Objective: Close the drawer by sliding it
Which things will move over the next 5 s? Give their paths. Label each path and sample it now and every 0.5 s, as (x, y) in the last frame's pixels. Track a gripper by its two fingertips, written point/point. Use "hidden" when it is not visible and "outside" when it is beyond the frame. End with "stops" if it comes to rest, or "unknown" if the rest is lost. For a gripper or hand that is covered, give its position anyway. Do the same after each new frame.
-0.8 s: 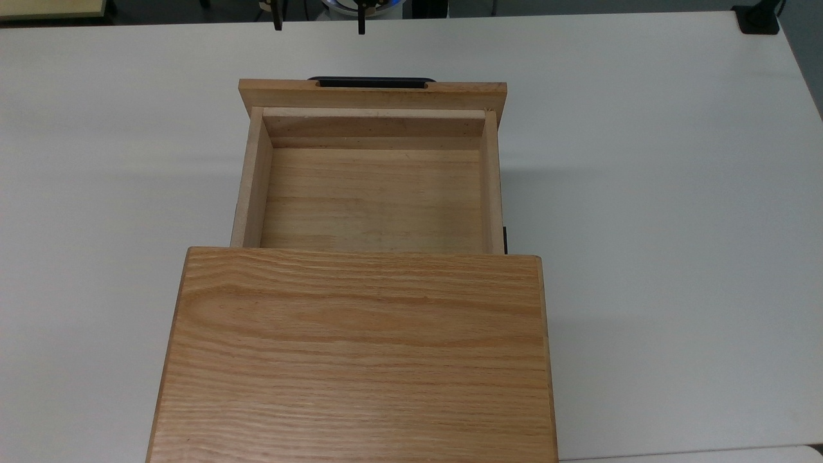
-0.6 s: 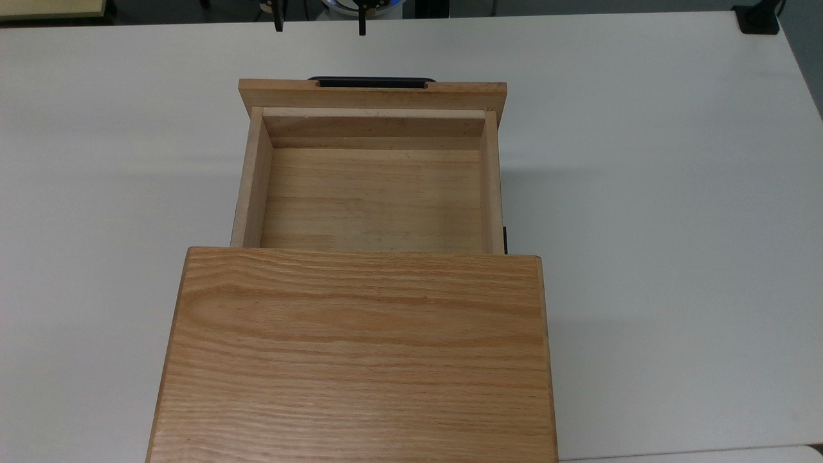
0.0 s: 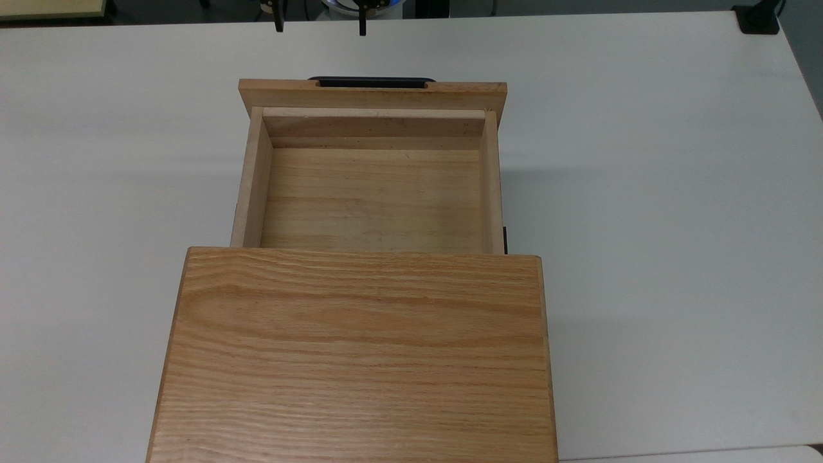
wooden drawer with black handle: (372, 180) (372, 180) (372, 180) (372, 180) (372, 180) (371, 195) (369, 238) (367, 293) (365, 343) (365, 358) (365, 360)
gripper: (286, 29)/(360, 33) (287, 24)/(360, 23) (285, 13)/(350, 1) (320, 29)/(335, 29) (356, 76)/(359, 77) (379, 100)/(383, 100) (378, 143)/(381, 144) (371, 191)/(374, 191) (366, 239)/(367, 239) (364, 255)/(365, 255) (351, 226)/(356, 227)

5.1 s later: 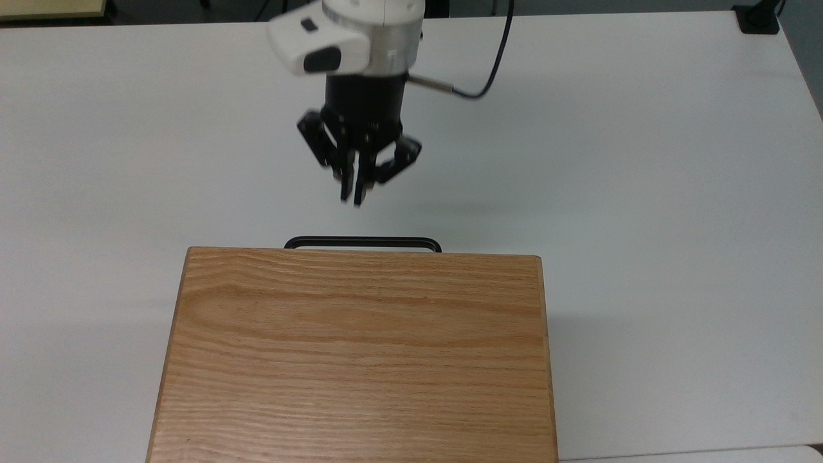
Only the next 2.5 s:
gripper: (349, 202)/(357, 205) (335, 60)/(395, 81) (331, 8)/(401, 28) (285, 12)/(358, 20) (278, 10)/(351, 17) unknown

